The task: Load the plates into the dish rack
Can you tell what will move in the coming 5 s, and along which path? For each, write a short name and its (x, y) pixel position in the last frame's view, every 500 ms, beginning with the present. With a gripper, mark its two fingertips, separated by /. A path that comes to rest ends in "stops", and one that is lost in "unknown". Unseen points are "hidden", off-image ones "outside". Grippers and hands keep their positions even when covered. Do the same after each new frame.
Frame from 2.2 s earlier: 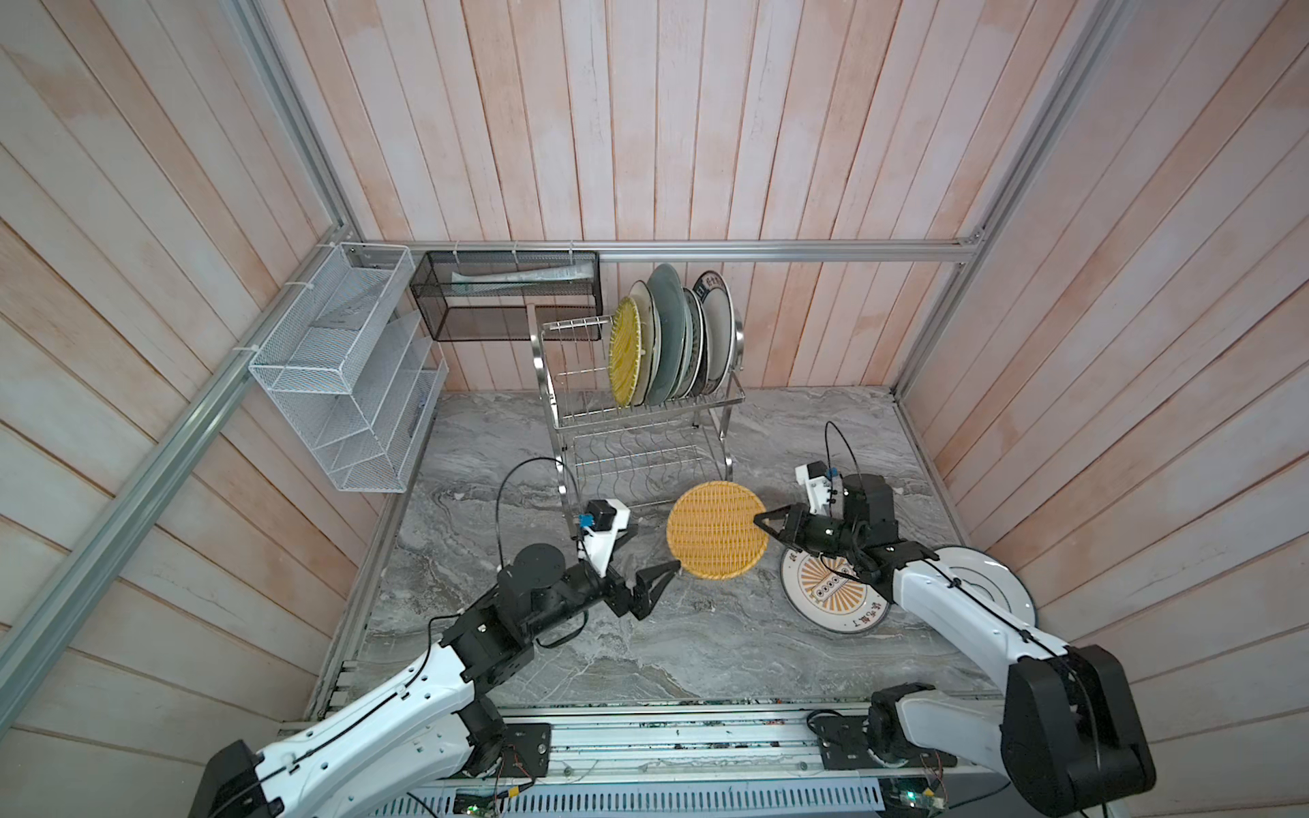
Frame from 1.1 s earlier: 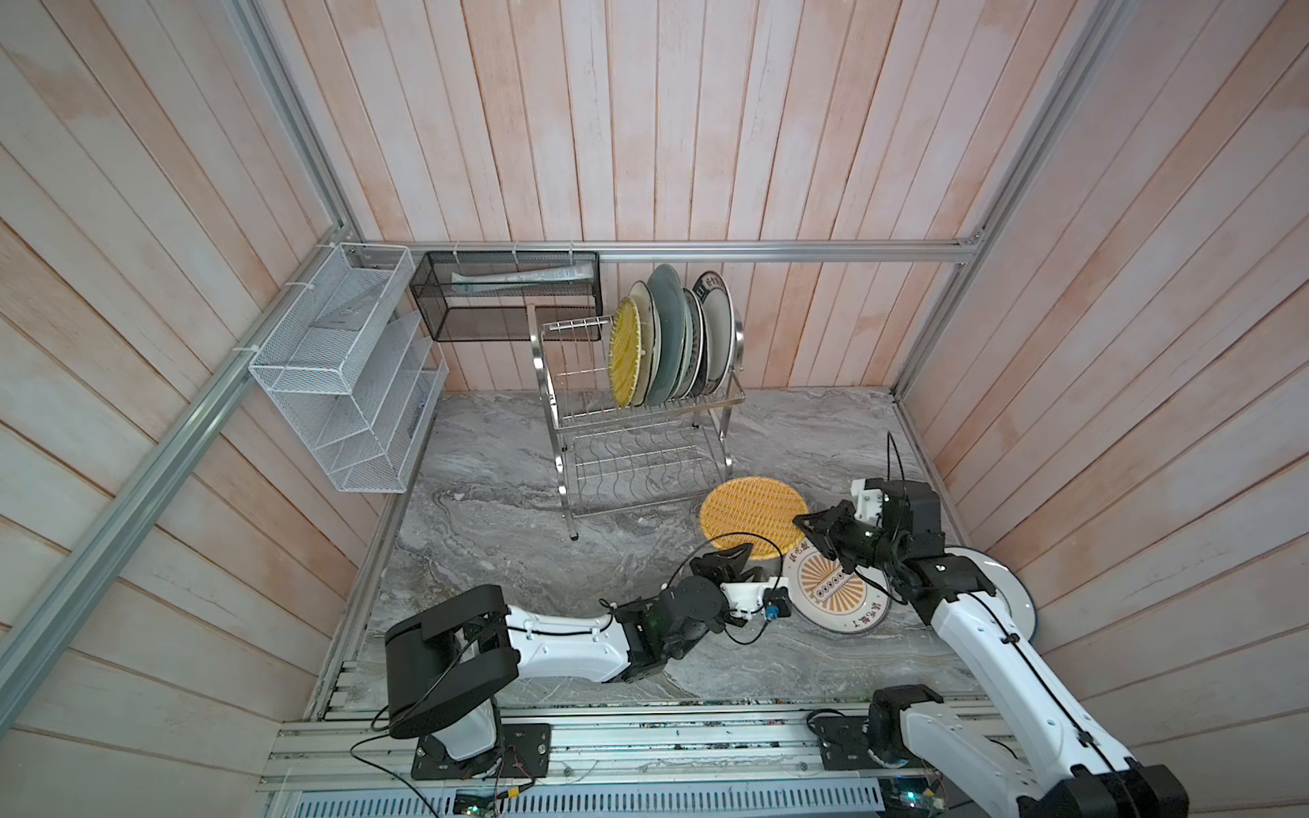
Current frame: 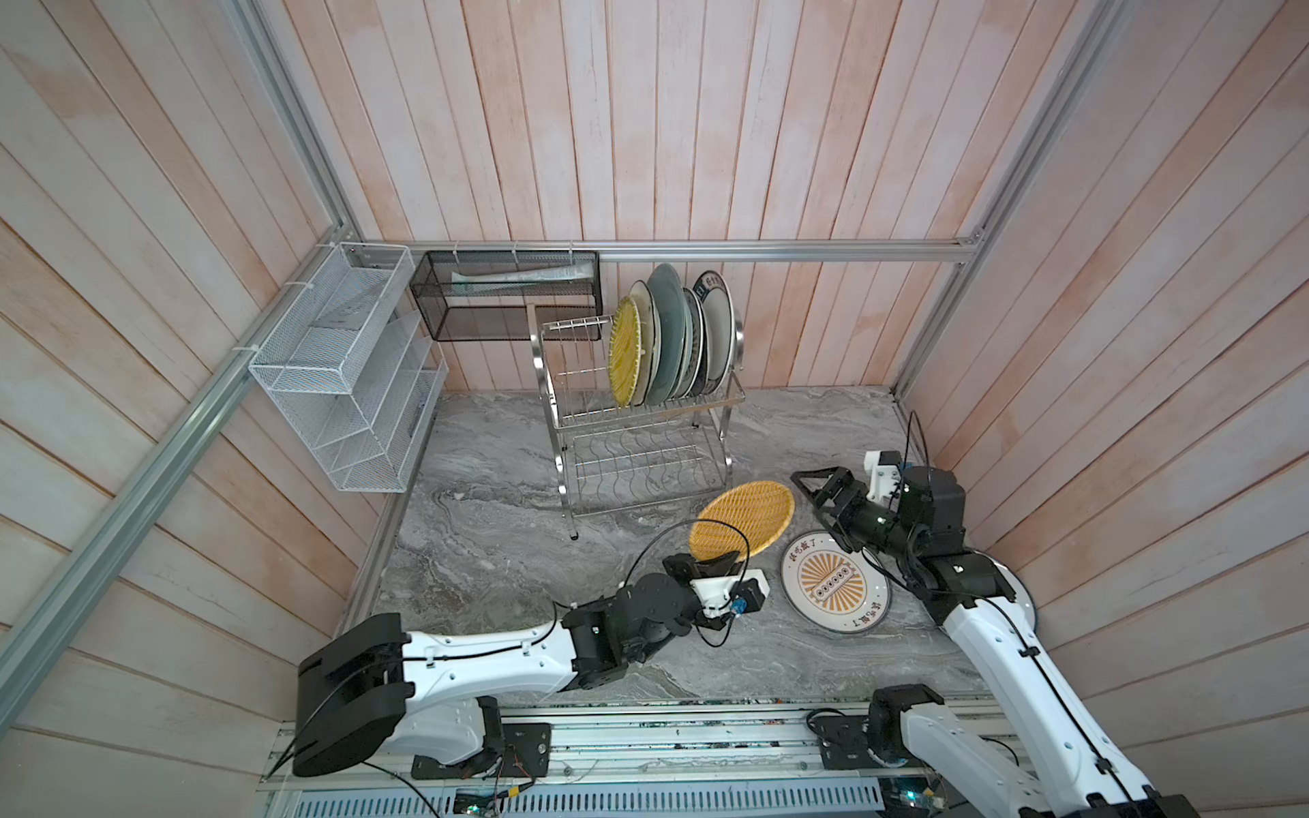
orange woven-pattern plate: (740, 521) (730, 457) (661, 341) (583, 312) (608, 342) (608, 346) (602, 343) (602, 345) (606, 350) stops
left gripper: (736, 554)/(738, 560) (705, 499)/(714, 505) (645, 386)/(655, 391) (584, 329)/(593, 330) (608, 346)/(616, 346) (608, 348)/(616, 348) (600, 343)/(608, 343) (600, 344)/(609, 344) (604, 348)/(615, 348) (587, 342)/(621, 345) (582, 386)/(628, 396)
right gripper: (792, 474)/(814, 515) (803, 476)/(823, 517) (784, 498)/(804, 538) (763, 509)/(788, 550) (759, 509)/(785, 550) (759, 511)/(785, 554) (757, 514)/(784, 556) (757, 515)/(784, 556) (758, 515)/(785, 556) (765, 514)/(790, 555) (809, 531)/(827, 564)

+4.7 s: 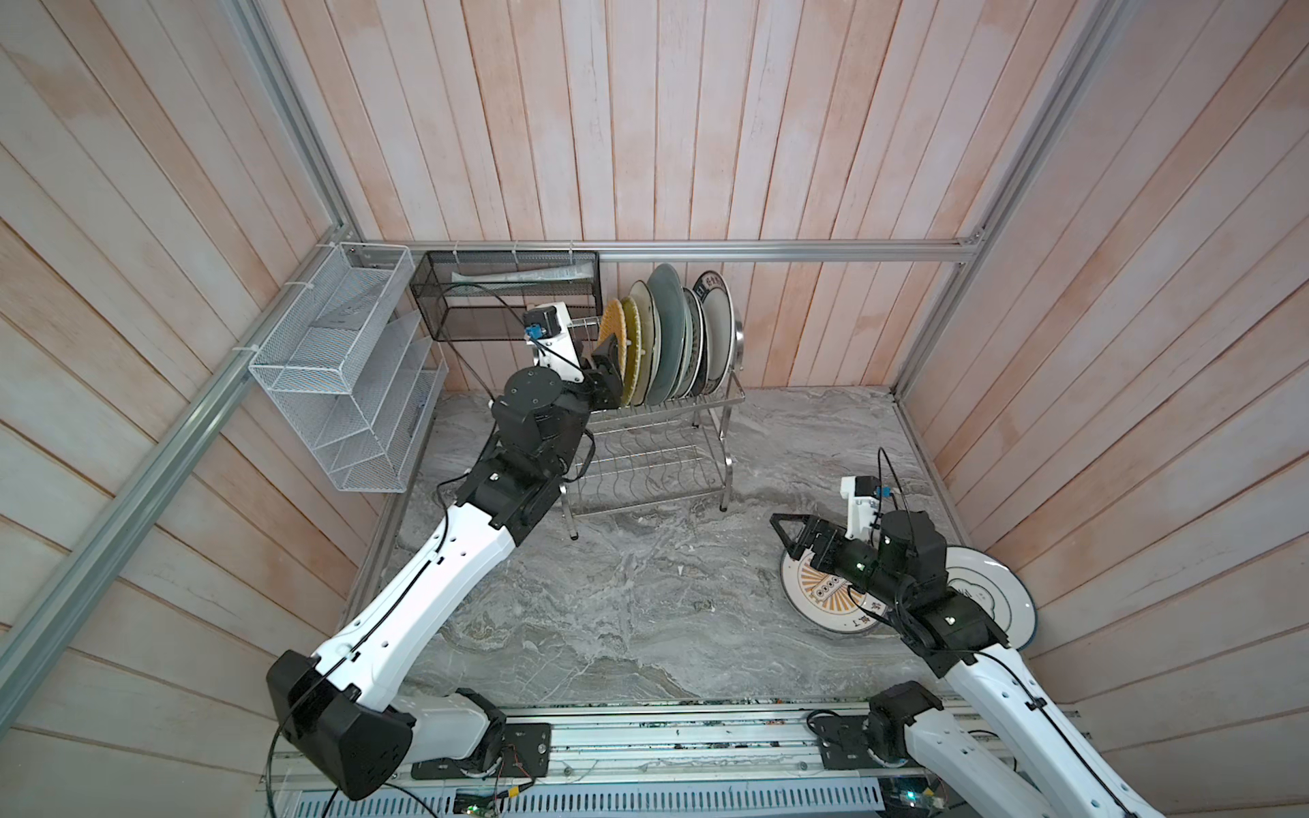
white plate with orange sunburst: (834, 581) (834, 581) (834, 581) (826, 575) (808, 563) (802, 560) (802, 560) (803, 557) (801, 540) stops
left gripper: (575, 333)/(618, 337) (588, 422)/(634, 435) (603, 483)/(649, 503) (616, 494)/(657, 515) (616, 493)/(658, 511) (612, 492)/(654, 510) (610, 492)/(651, 509) (617, 508)/(657, 526) (696, 547)/(730, 595) (772, 564)/(785, 616) (798, 571)/(797, 596)
right gripper: (771, 515)/(794, 556) (834, 541)/(848, 569) (869, 560)/(880, 586) (856, 566)/(870, 602) (834, 571)/(851, 606) (827, 582)/(841, 605) (828, 580)/(839, 597) (831, 579)/(839, 591) (832, 565)/(839, 573) stops

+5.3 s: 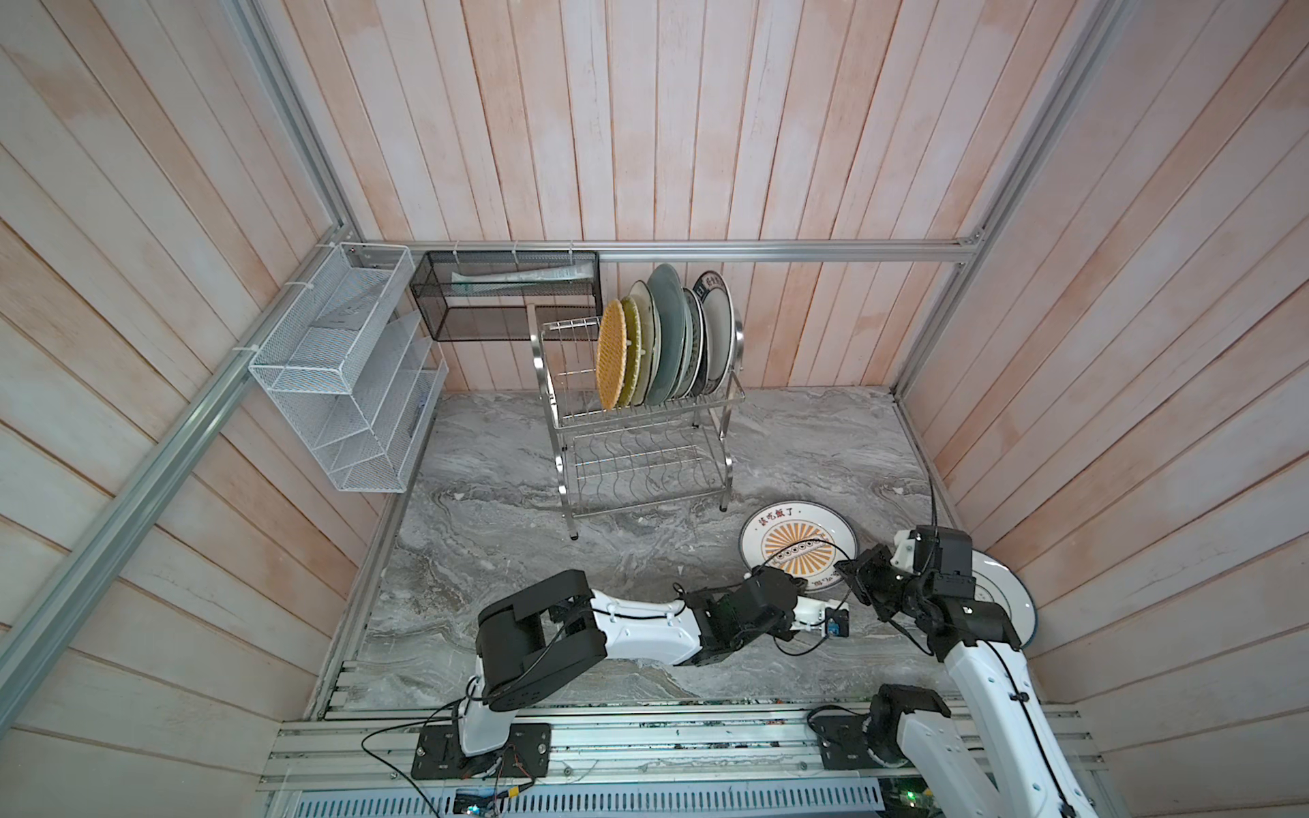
white plate with orange sunburst: (798, 544) (777, 538) (758, 525) (726, 411) (620, 306) (586, 317) (592, 335) (594, 342) stops
left gripper: (806, 579)/(804, 589) (787, 573)/(787, 581) (723, 562)/(732, 569) (715, 455)/(727, 462) (627, 335)/(636, 337) (594, 321)/(602, 323) (597, 332)/(605, 333) (597, 337)/(606, 337) (595, 341)/(610, 341) (582, 334)/(616, 335) (564, 322)/(608, 325)
right gripper: (834, 564)/(839, 571) (828, 513)/(851, 560) (849, 484)/(860, 517) (826, 504)/(841, 544) (807, 511)/(830, 556) (798, 521)/(823, 565) (796, 526)/(822, 569) (796, 528)/(822, 571) (796, 527)/(823, 570) (801, 523)/(826, 566) (820, 510)/(837, 551)

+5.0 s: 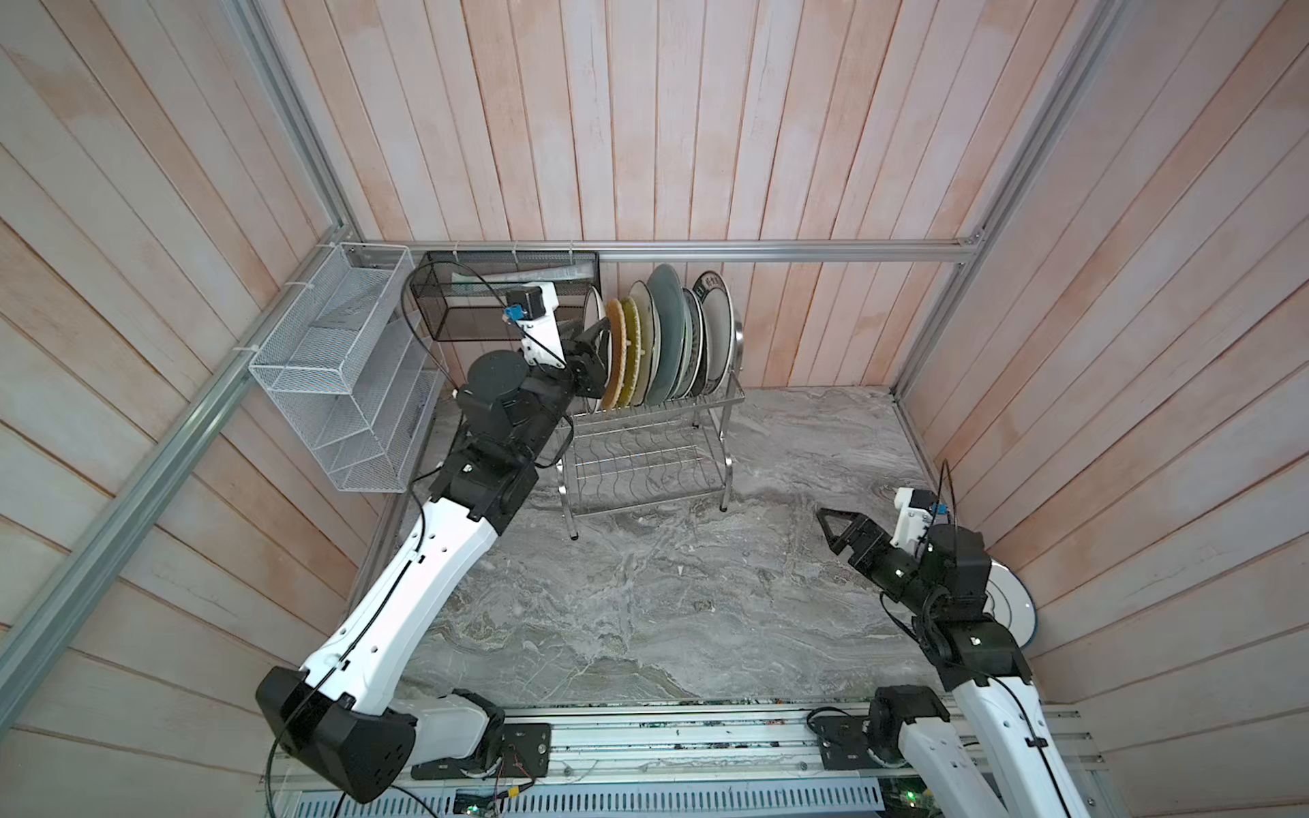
white plate with dark rim: (976, 599) (976, 599) (976, 599) (976, 599) (975, 598) (974, 596) (940, 577) (895, 552) (850, 528) (815, 519) (802, 514)
left gripper: (567, 319)/(609, 321) (563, 391)/(608, 398) (588, 436)/(630, 443) (605, 461)/(644, 471) (606, 468)/(645, 477) (599, 467)/(638, 475) (609, 476)/(649, 491) (626, 489)/(667, 513) (676, 516)/(712, 559) (752, 544)/(772, 600) (802, 549)/(802, 590)
right gripper: (816, 509)/(834, 552) (885, 534)/(893, 563) (915, 571)/(925, 598) (934, 603)/(939, 625) (944, 613)/(946, 631) (953, 617)/(952, 630) (934, 601)/(934, 613) (905, 579)/(908, 590) (877, 560)/(882, 569) (854, 550)/(858, 558) (845, 544)/(849, 551)

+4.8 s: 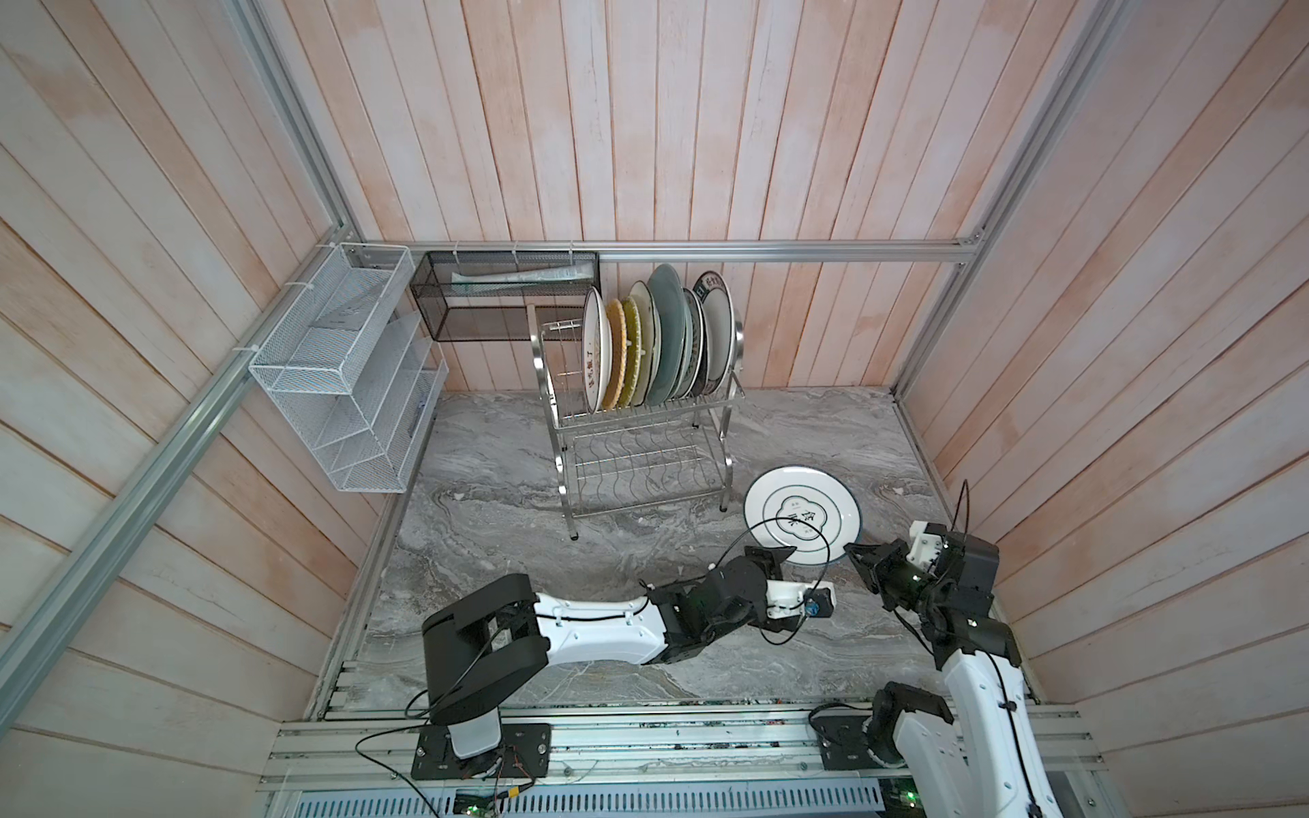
white plate with dark rim: (802, 515) (802, 511) (799, 515) (780, 515) (740, 389) (668, 363) (596, 337) (569, 335) (573, 344) (577, 348) (583, 352)
left gripper: (796, 548)/(798, 597) (813, 551)/(809, 577) (813, 556)/(811, 566) (791, 557)/(791, 567) (740, 444)/(753, 450) (668, 389)/(679, 393) (596, 335)/(604, 336) (569, 320)/(578, 320) (573, 327)/(581, 327) (577, 331)/(587, 331) (583, 339)/(599, 339)
right gripper: (845, 546)/(849, 552) (845, 542)/(849, 551) (846, 531)/(855, 549) (853, 491)/(871, 533) (851, 489)/(867, 530) (828, 499)/(848, 540) (805, 509)/(828, 550) (795, 514)/(818, 555) stops

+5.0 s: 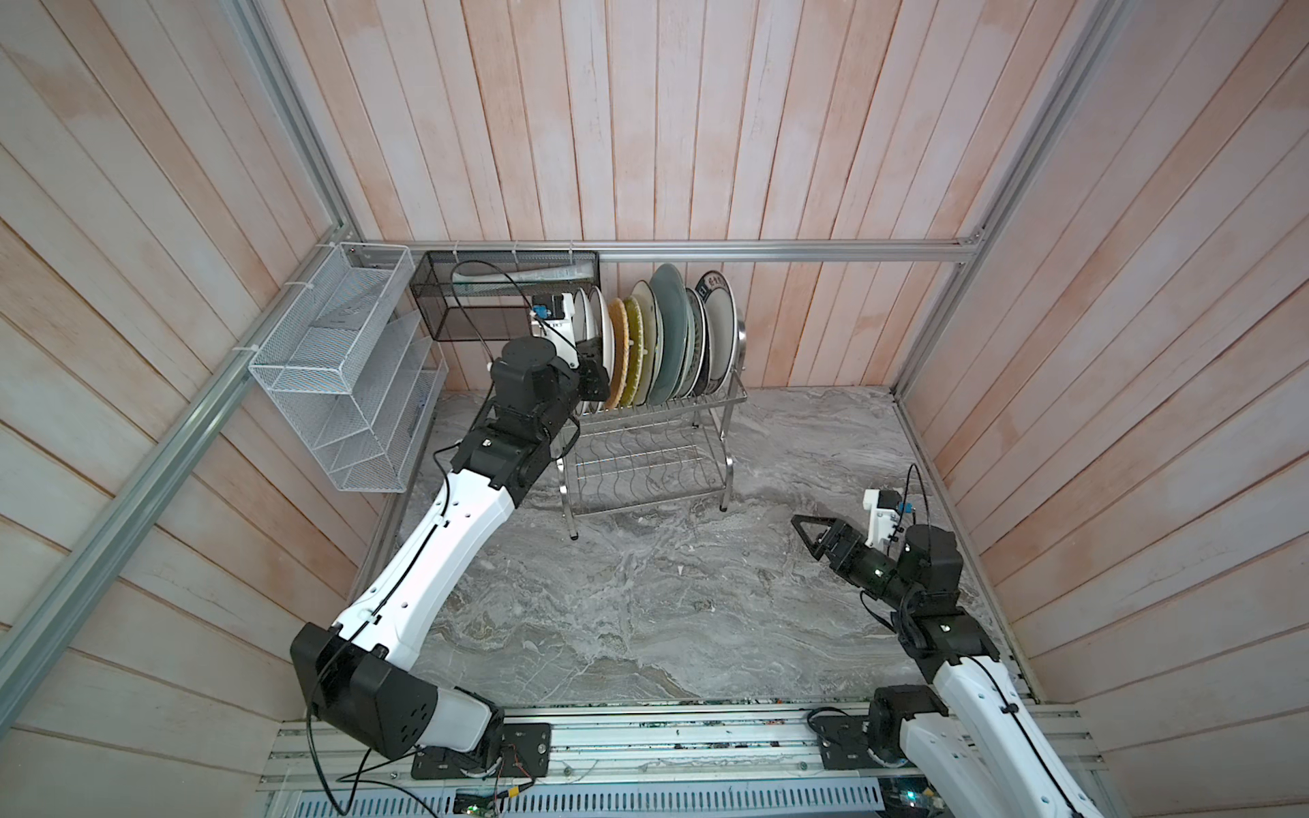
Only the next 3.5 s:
left gripper: (583, 339)/(599, 339) (565, 319)/(599, 319) (534, 355)/(576, 353) (493, 430)/(538, 424) (452, 504)/(500, 495) (449, 512)/(499, 505) (463, 491)/(513, 487) (466, 487)/(517, 483)
right gripper: (792, 517)/(816, 558) (796, 512)/(819, 554) (812, 509)/(839, 546) (836, 509)/(871, 535) (860, 509)/(903, 524) (864, 498)/(913, 506) (852, 491)/(902, 493) (846, 491)/(896, 491)

